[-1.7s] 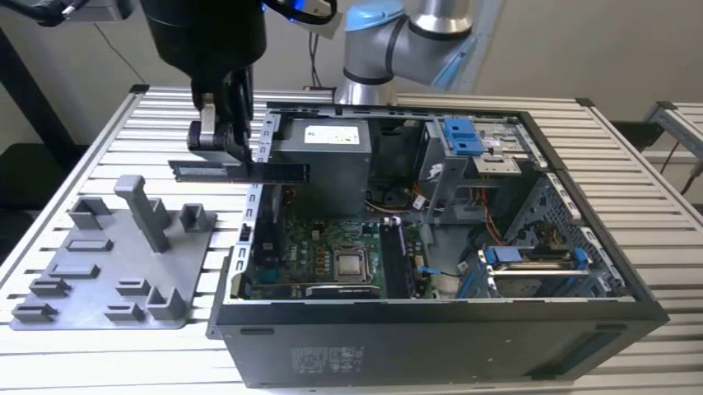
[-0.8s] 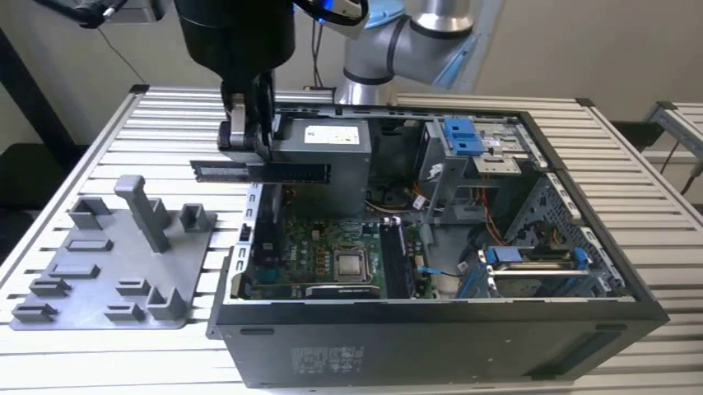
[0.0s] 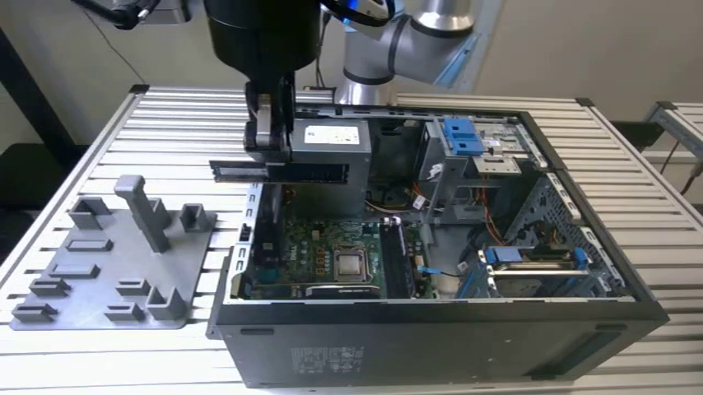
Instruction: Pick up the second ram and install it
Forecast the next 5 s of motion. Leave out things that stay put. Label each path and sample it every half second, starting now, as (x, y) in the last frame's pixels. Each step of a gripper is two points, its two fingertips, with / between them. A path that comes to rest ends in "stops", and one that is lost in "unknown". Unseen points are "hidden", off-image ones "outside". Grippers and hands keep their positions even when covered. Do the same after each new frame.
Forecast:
black RAM stick: (279, 172) (290, 172) (300, 172) (308, 172) (315, 172) (323, 172) (331, 172) (339, 172) (348, 172) (355, 172) (363, 172)
gripper: (281, 173)/(280, 176) (291, 173)/(291, 176) (301, 173)/(301, 176) (310, 173)/(310, 176) (317, 173)/(317, 175) (325, 173)/(325, 175) (332, 172)/(332, 175) (341, 172)/(341, 175) (348, 172)/(349, 175) (356, 172)/(357, 175) (364, 172)/(364, 175)

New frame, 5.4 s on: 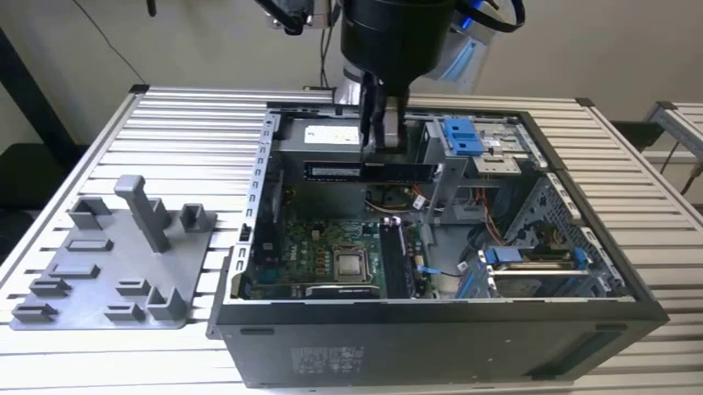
black RAM stick: (369, 172) (377, 172) (384, 172) (391, 172) (398, 172) (404, 172) (410, 173) (415, 173) (420, 173) stops
gripper: (370, 172)/(370, 175) (377, 172)/(378, 174) (384, 172)/(385, 174) (391, 172)/(392, 174) (399, 171)/(399, 174) (405, 171)/(406, 174) (410, 171)/(410, 174) (414, 171)/(414, 174) (418, 171)/(419, 174) (423, 171)/(423, 174) (426, 171)/(426, 174)

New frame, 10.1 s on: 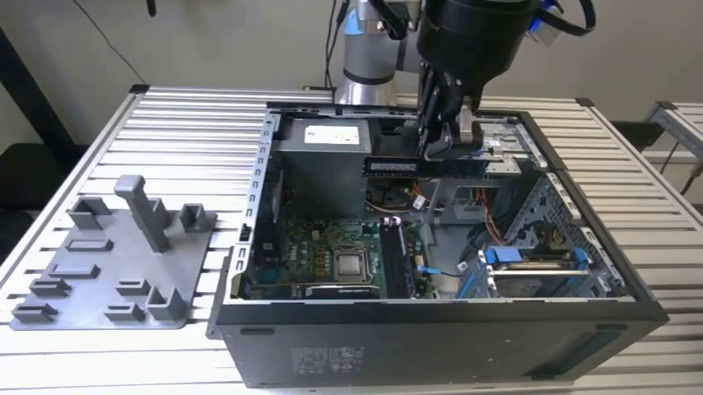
gripper: (424, 166)/(425, 168) (424, 166)/(425, 168) (424, 166)/(424, 168) (423, 165)/(424, 168) (423, 165)/(423, 168) (423, 165)/(423, 168) (422, 164)/(423, 167) (421, 160)/(422, 163) (422, 157)/(423, 159) stops

